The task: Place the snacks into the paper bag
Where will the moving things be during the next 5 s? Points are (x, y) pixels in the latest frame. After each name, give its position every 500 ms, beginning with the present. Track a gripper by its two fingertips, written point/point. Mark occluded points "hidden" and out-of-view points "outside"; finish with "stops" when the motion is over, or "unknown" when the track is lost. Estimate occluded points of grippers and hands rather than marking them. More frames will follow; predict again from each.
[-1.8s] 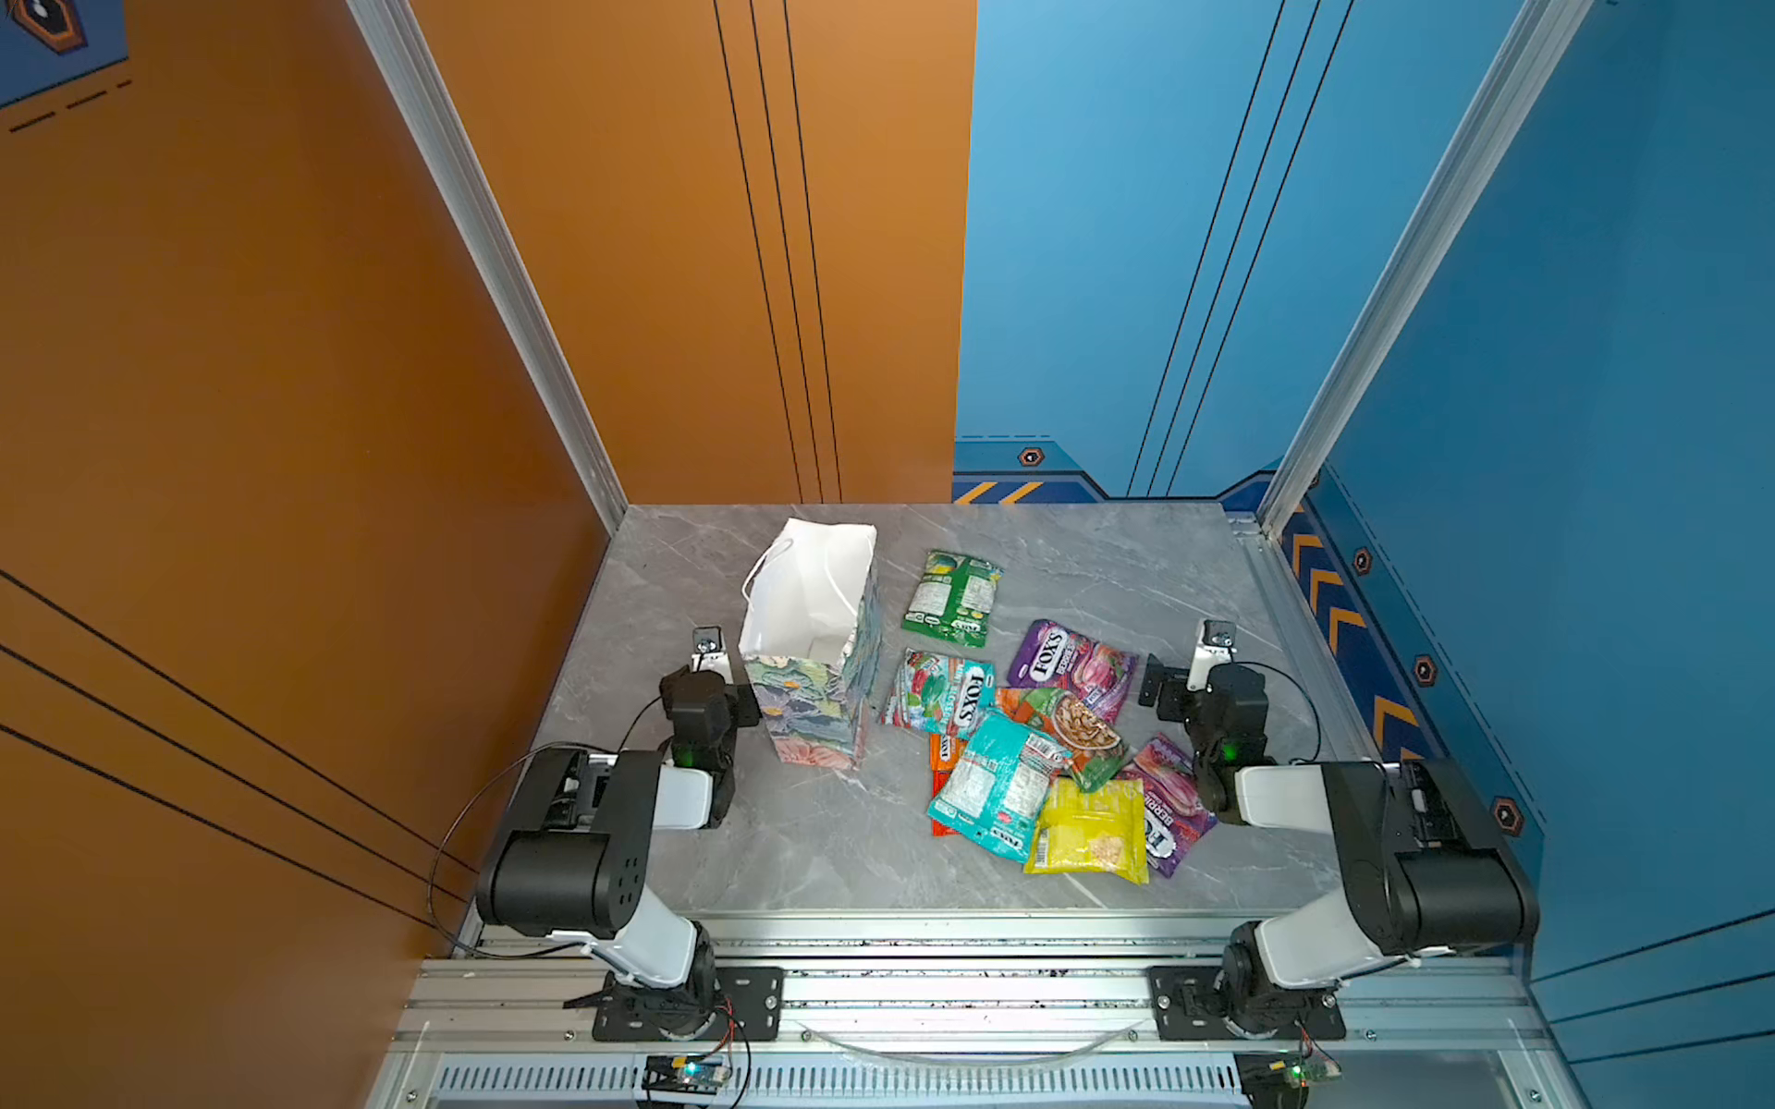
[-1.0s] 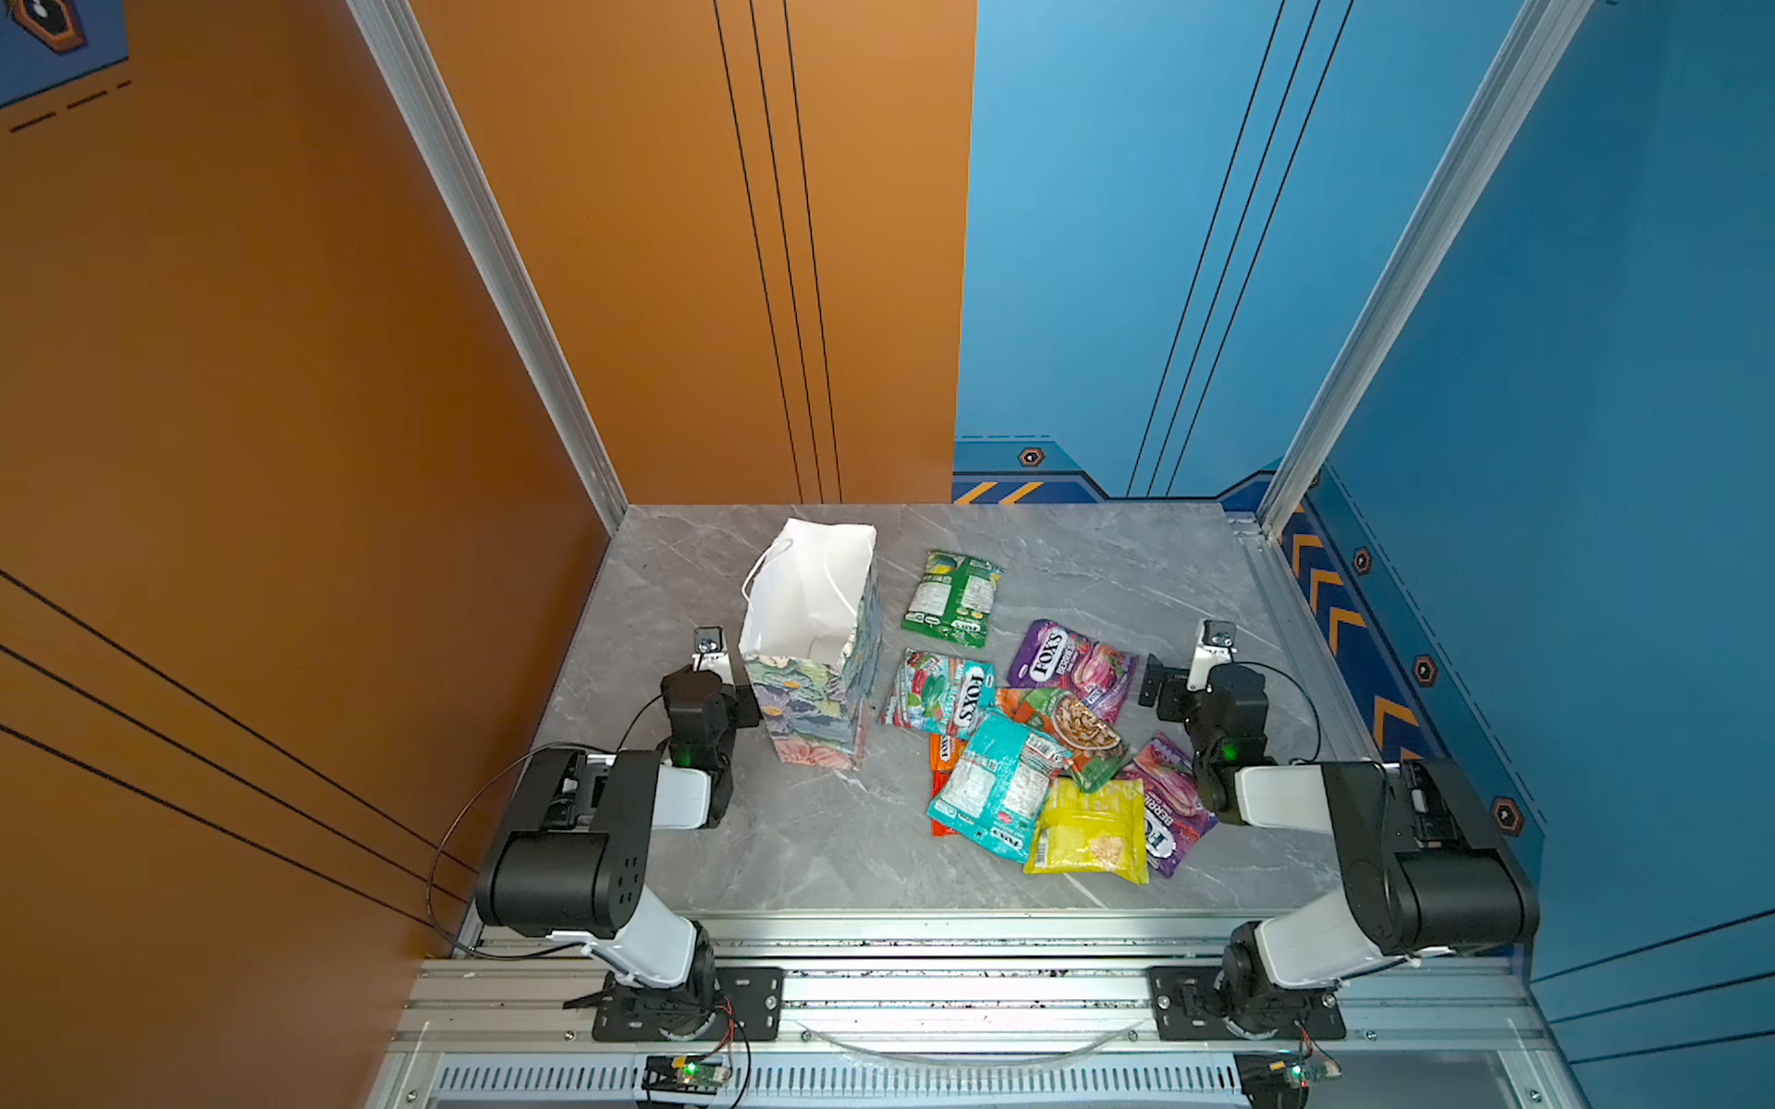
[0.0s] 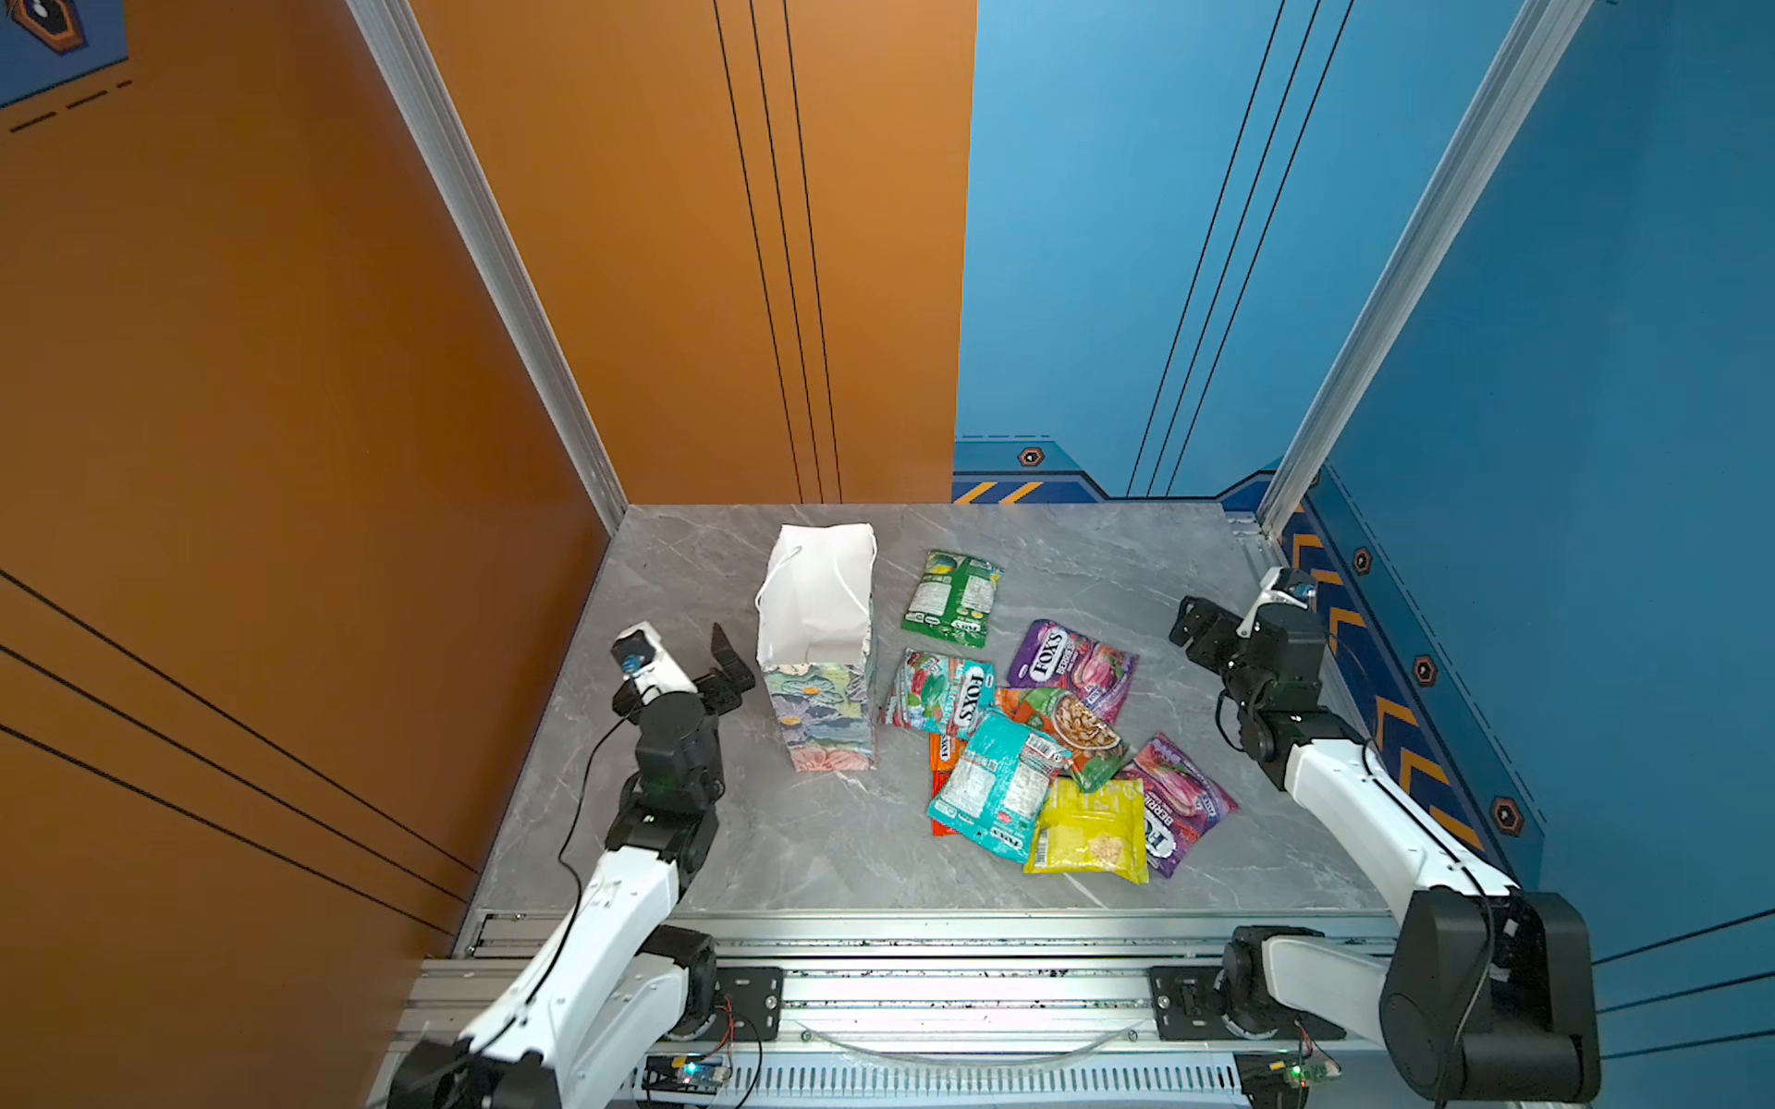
left gripper: (718, 627)/(752, 676) (715, 597)/(730, 642) (729, 592)/(732, 630) (779, 637)/(782, 663) (780, 631)/(783, 654) (777, 624)/(778, 645) (775, 621)/(775, 639) (771, 631)/(771, 645) (764, 648)/(764, 659) stops
right gripper: (1184, 599)/(1170, 638) (1148, 597)/(1139, 634) (1119, 598)/(1113, 633) (1105, 604)/(1099, 637) (1096, 606)/(1093, 640) (1057, 641)/(1055, 670) (1021, 696)/(1018, 720) (1022, 724)/(1019, 746) (1015, 727)/(1012, 747) (1016, 720)/(1013, 736) (1018, 709)/(1016, 723)

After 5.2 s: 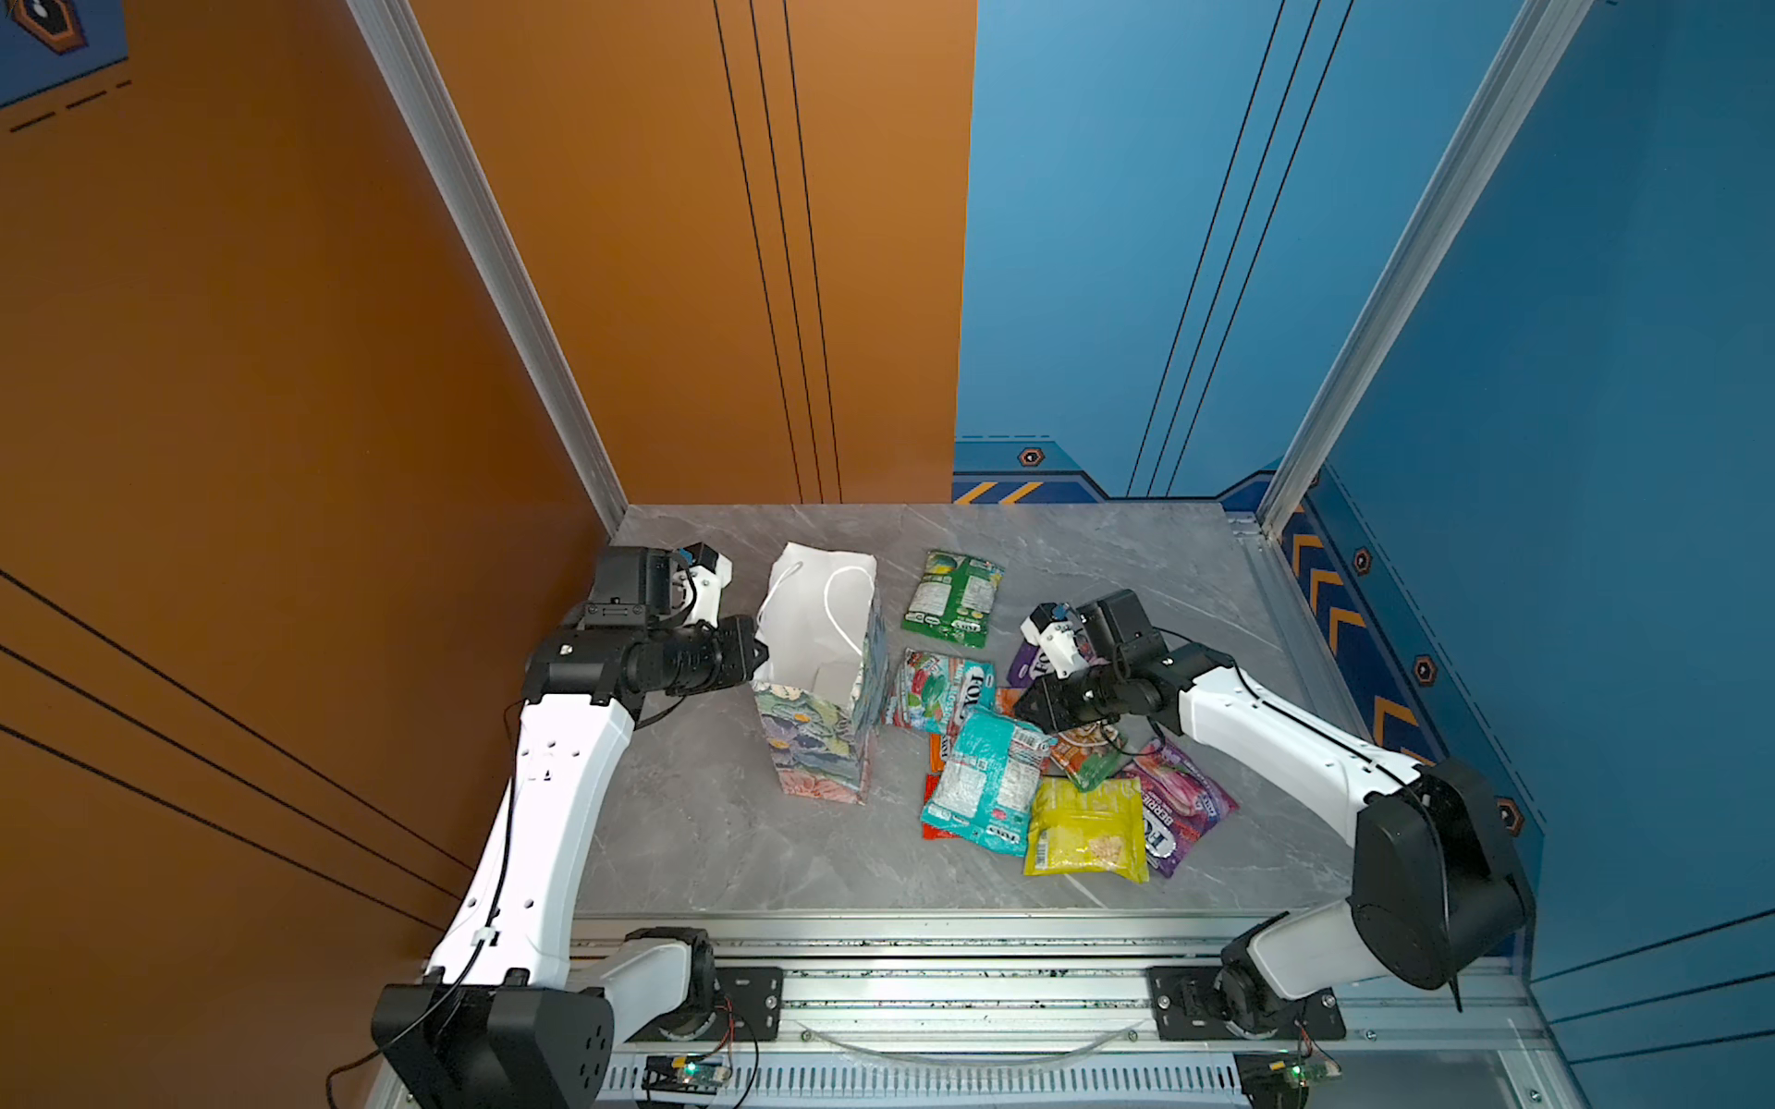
teal and white snack pouch: (987, 779) (985, 785) (971, 796) (961, 761) (965, 658) (951, 554) (874, 472) (816, 484) (846, 522) (858, 543) (849, 565)
right gripper: (1018, 701)/(1018, 715) (1001, 724)/(1001, 737) (985, 735)/(987, 746) (982, 704)/(985, 715) (982, 616)/(985, 628) (971, 524)/(973, 538) (884, 449)/(886, 466) (828, 460)/(831, 476) (852, 498)/(855, 515) (867, 518)/(870, 535) (858, 539)/(860, 555)

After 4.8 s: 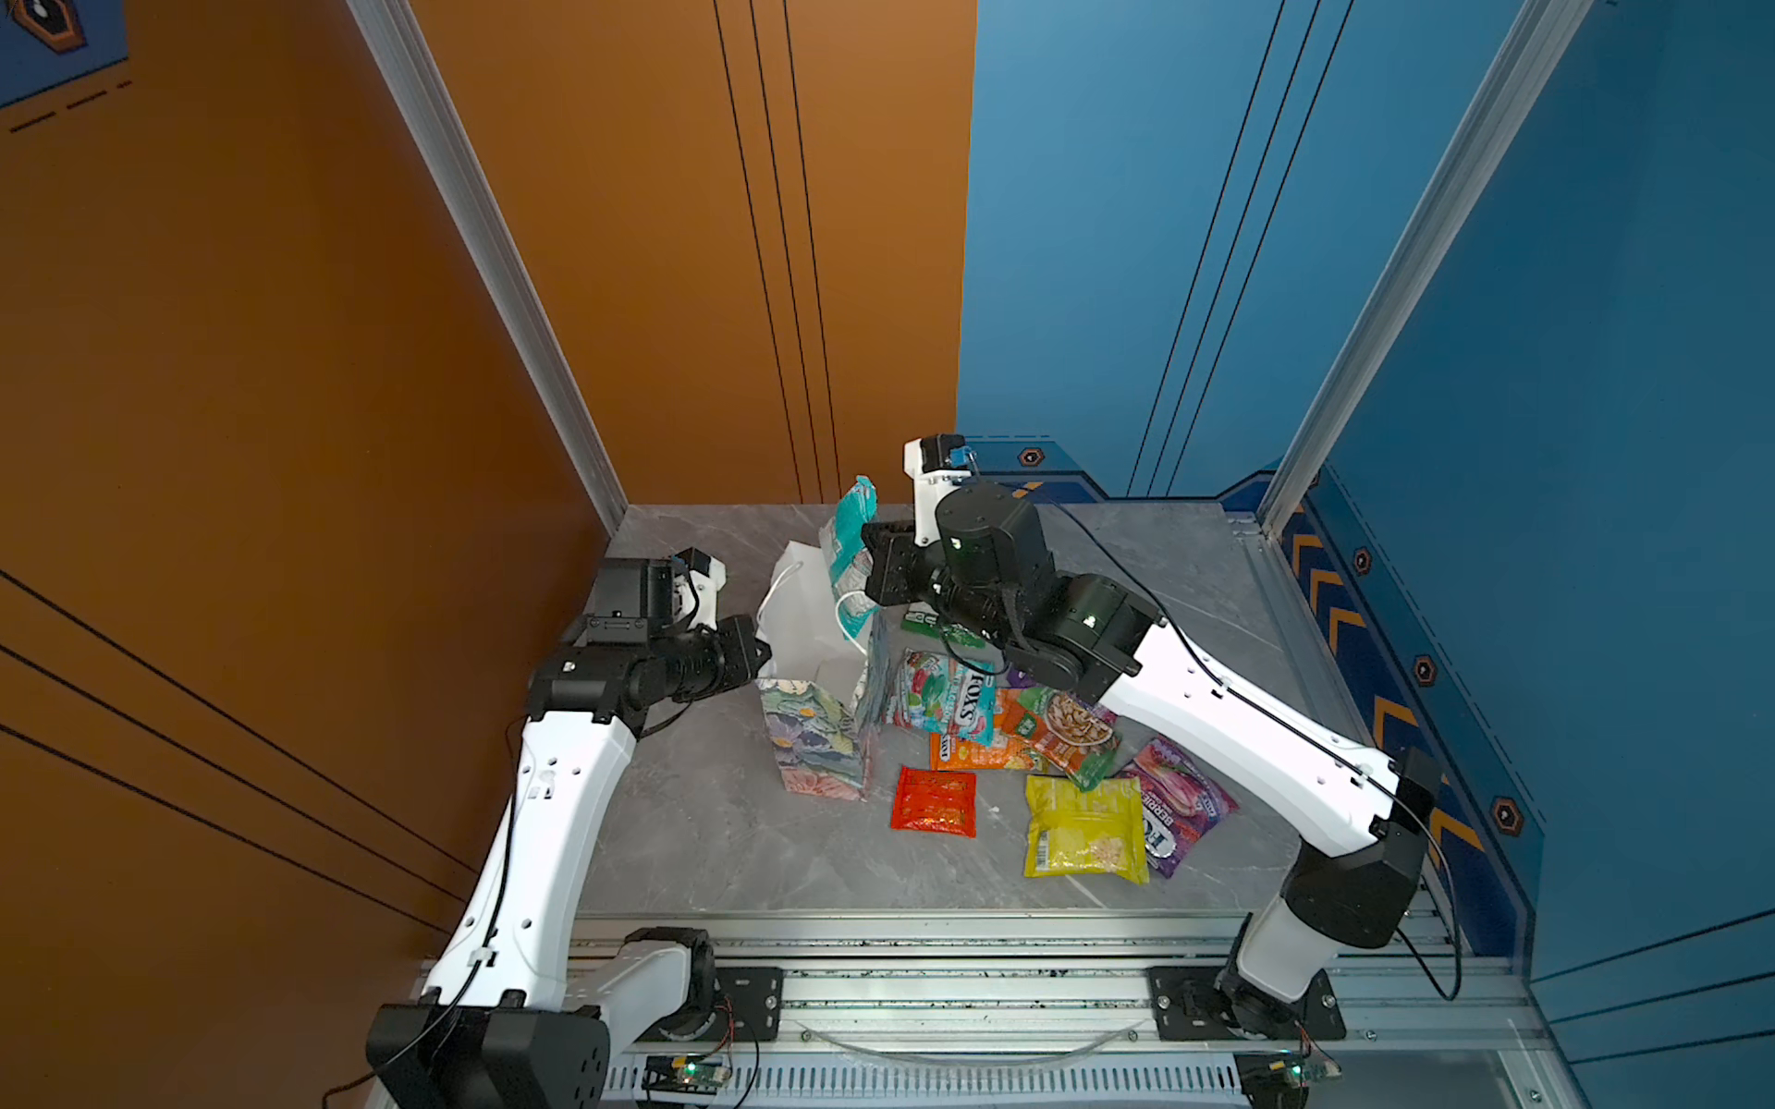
teal and white snack pouch: (851, 554) (846, 580) (847, 609) (850, 623) (835, 679) hidden hidden hidden hidden hidden hidden
teal Fox's candy packet: (940, 693) (940, 693) (940, 693) (940, 693) (940, 693) (940, 693) (940, 693) (939, 693) (936, 693) (936, 687) (942, 655)
right gripper: (862, 530)/(865, 546) (850, 552)/(853, 569) (845, 577)/(848, 593) (849, 585)/(852, 602) (842, 579)/(852, 617) (975, 563)/(989, 611) (1016, 624)/(1023, 651) (999, 649)/(1006, 669) (976, 660)/(985, 678) (957, 662)/(968, 678) (958, 629)/(966, 643)

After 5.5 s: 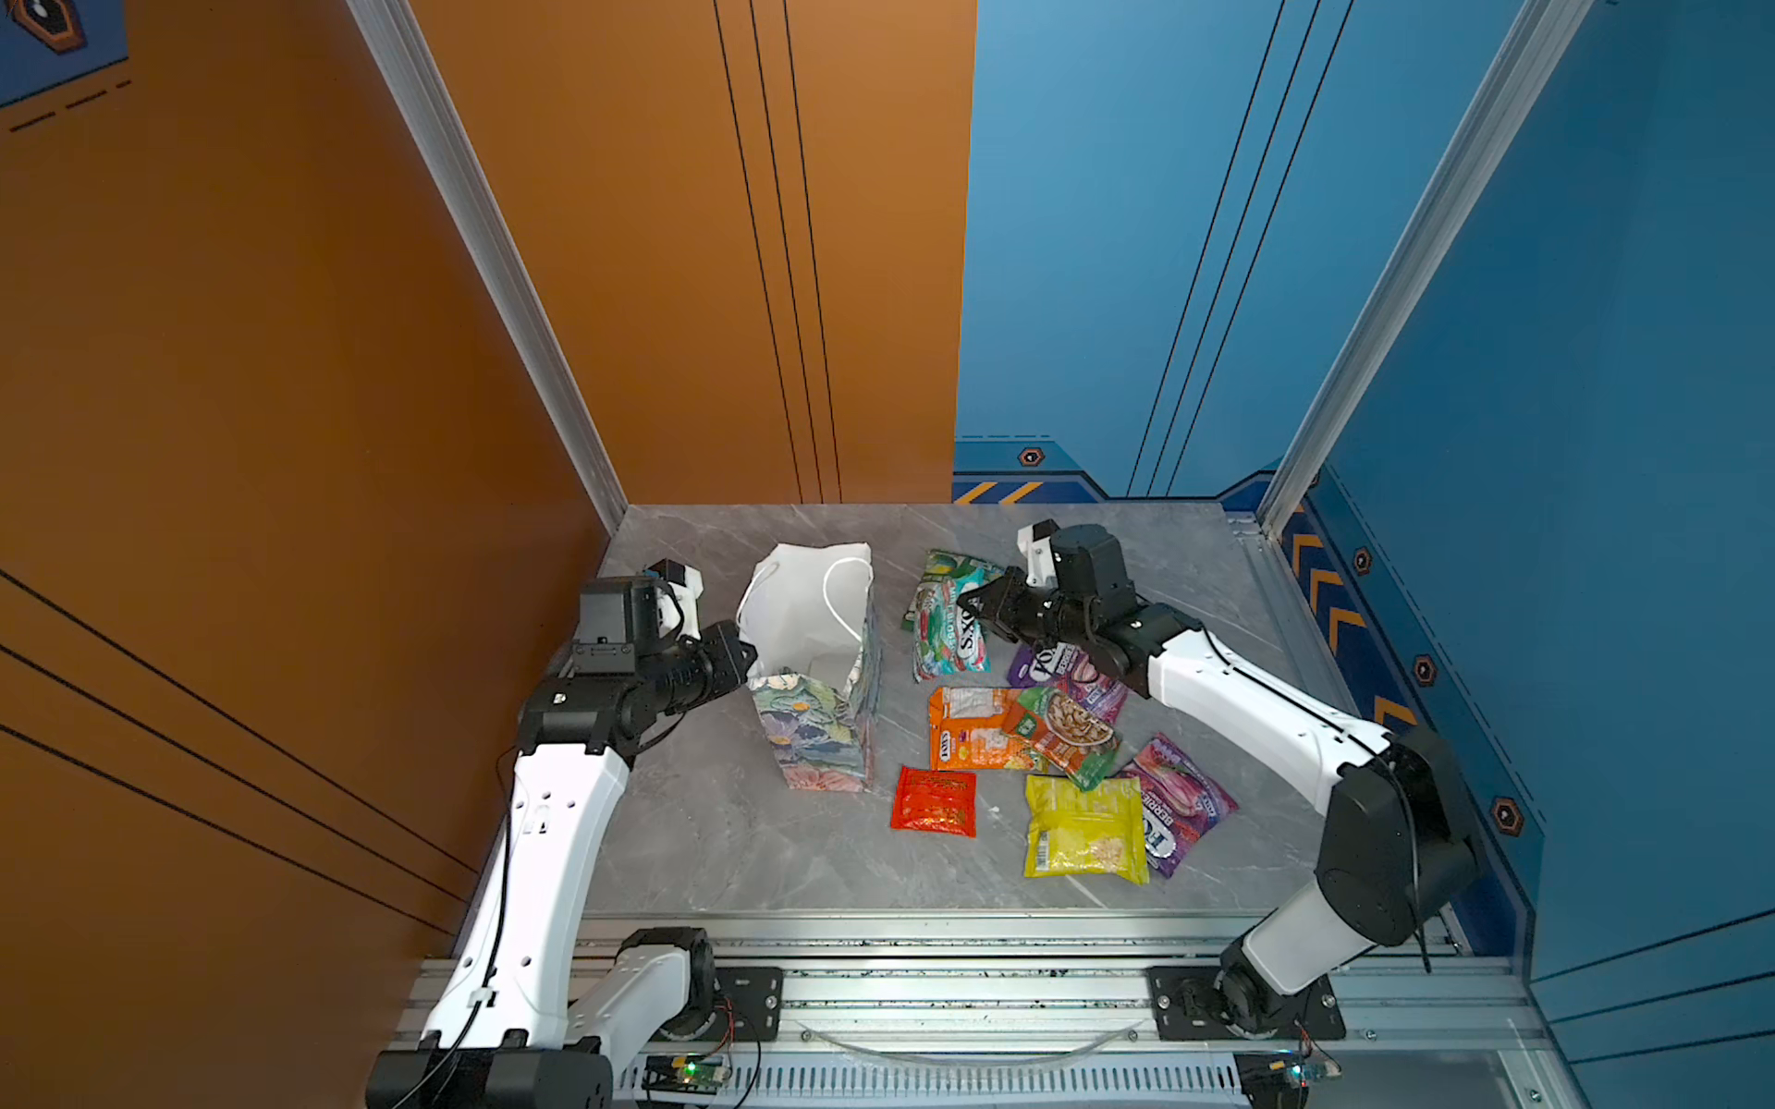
teal Fox's candy packet: (949, 624) (903, 577) (858, 530) (813, 482) (813, 519) (838, 543) (861, 564) (879, 575) (860, 620) (832, 674) (826, 685)
right gripper: (960, 596)/(965, 607) (912, 550)/(916, 562) (863, 504)/(867, 517) (815, 457)/(818, 471) (805, 498)/(808, 512) (827, 523)/(830, 537) (848, 541)/(850, 556) (867, 548)/(867, 566) (906, 550)/(911, 581) (951, 551)/(961, 596) (1077, 643)/(1082, 674)

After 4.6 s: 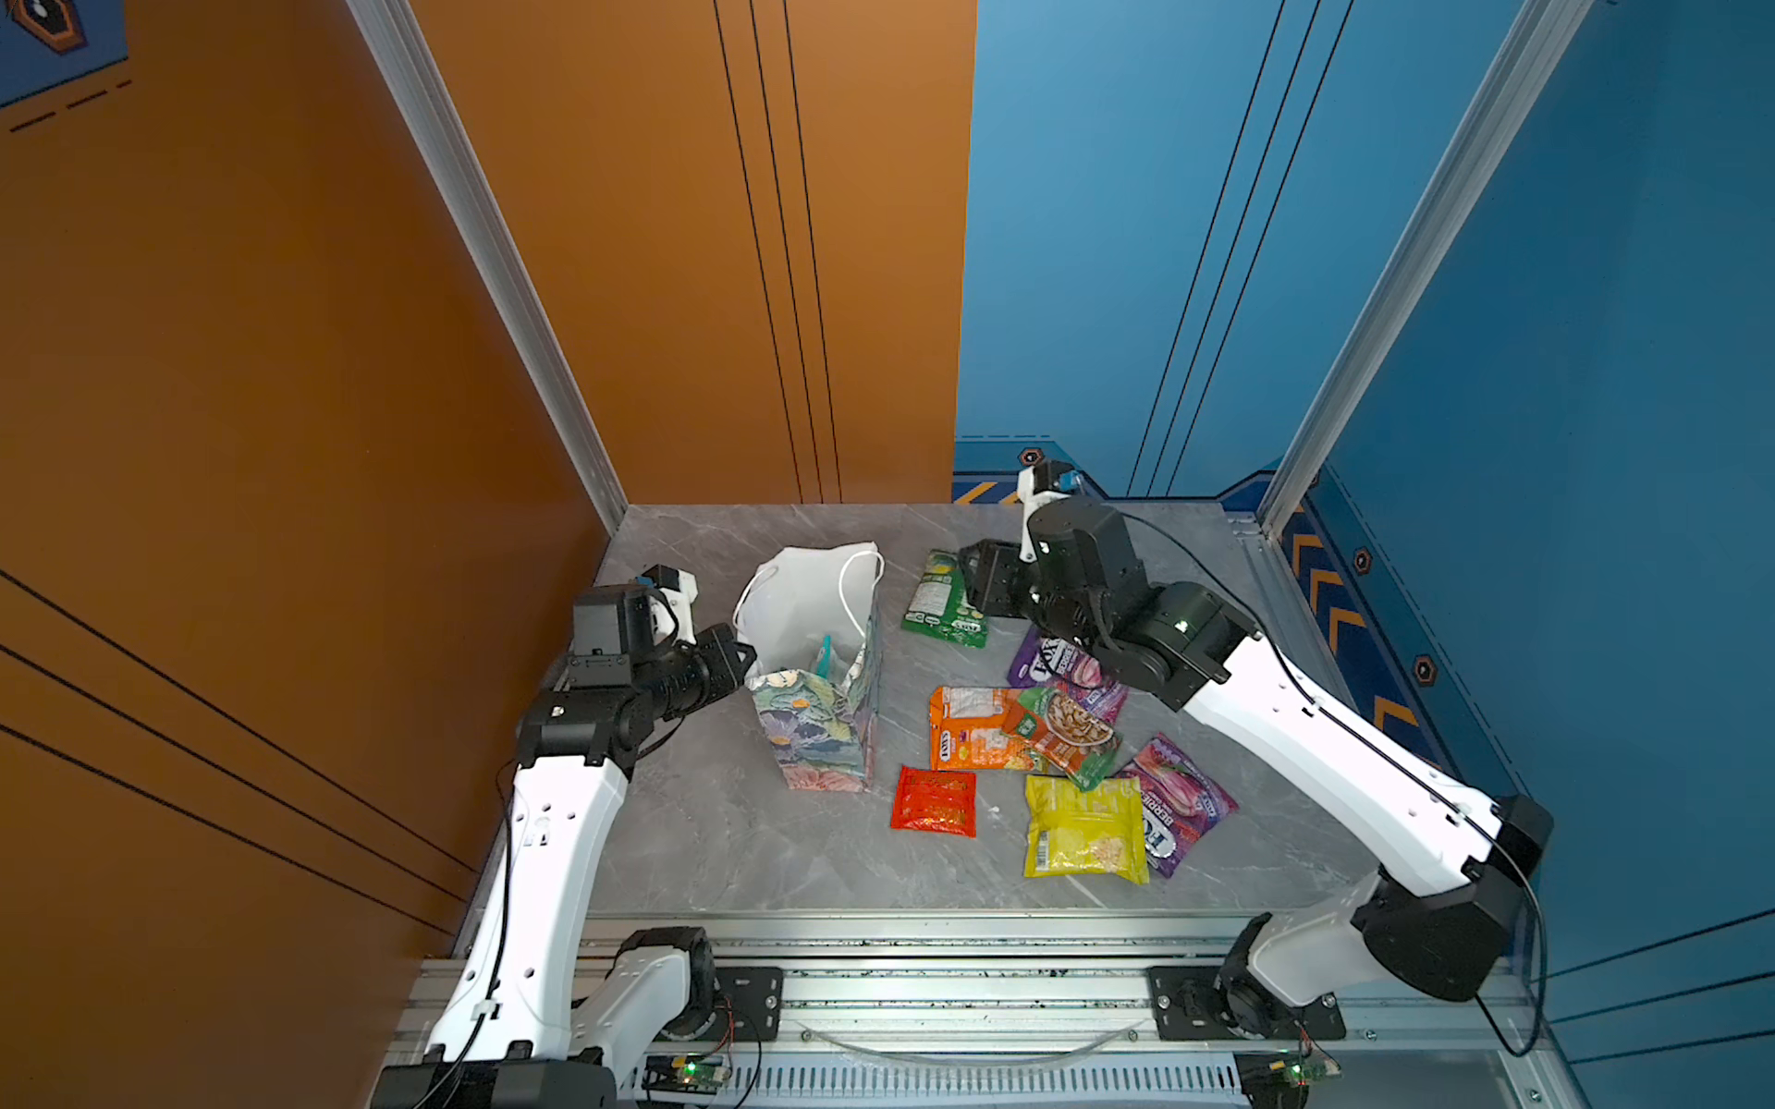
green and orange food packet: (1065, 732) (1065, 732) (1065, 732) (1065, 732) (1061, 732) (1051, 726) (1054, 704) (1015, 626) (976, 548) (881, 490) (836, 507)
right gripper: (960, 552)/(971, 599) (1107, 665)/(1109, 693) (1113, 709)/(1119, 735) (1104, 729)/(1116, 754) (1092, 732)/(1106, 752) (1084, 726)/(1093, 737) (1090, 688)/(1096, 699) (1047, 603)/(1053, 614) (1004, 519)/(1010, 530) (909, 457)/(913, 469) (859, 472)/(861, 483)

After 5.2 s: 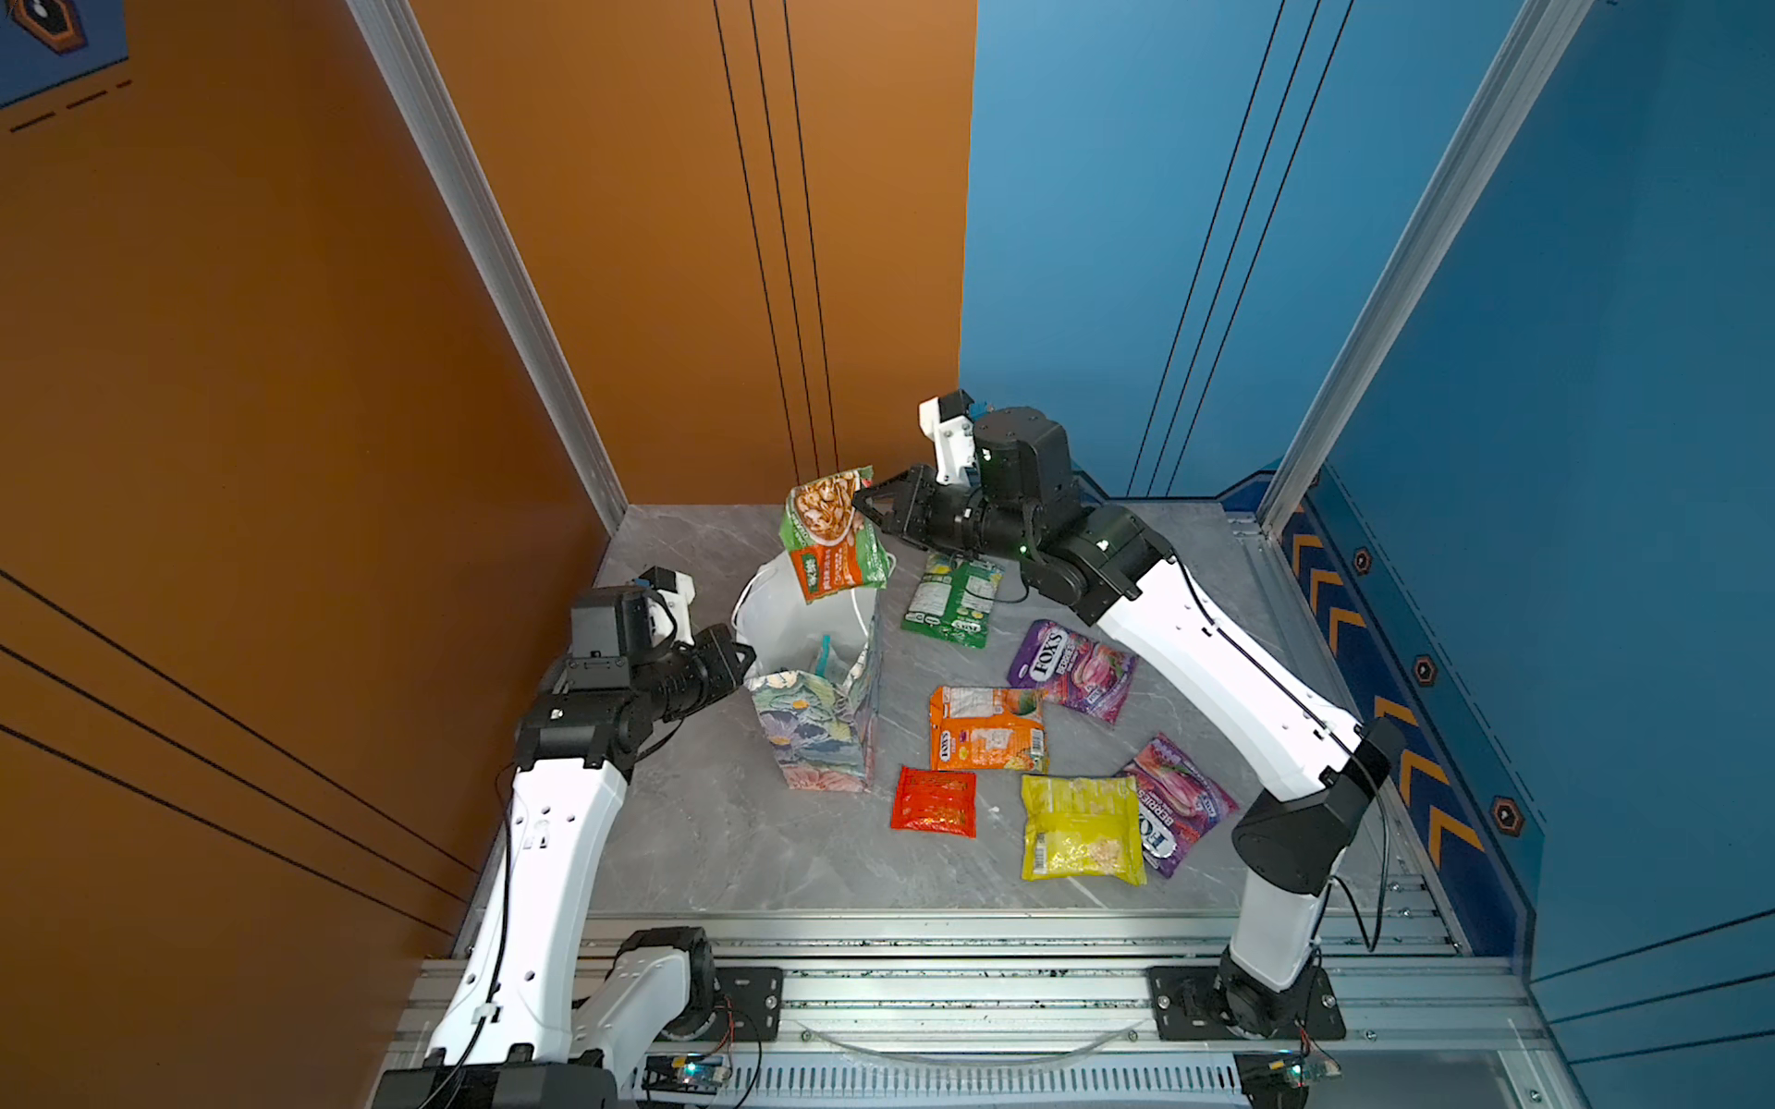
green and orange food packet: (835, 532) (856, 554) (878, 575) (877, 589) (871, 602) (835, 676) stops
right gripper: (854, 496)/(857, 507) (877, 515)/(880, 526) (900, 534)/(902, 545) (894, 545)/(896, 558) (882, 554)/(882, 568) (860, 541)/(860, 579) (926, 496)/(940, 543) (1086, 632)/(1091, 664) (1132, 743)/(1143, 771) (1120, 801)/(1129, 826) (1101, 840)/(1126, 862)

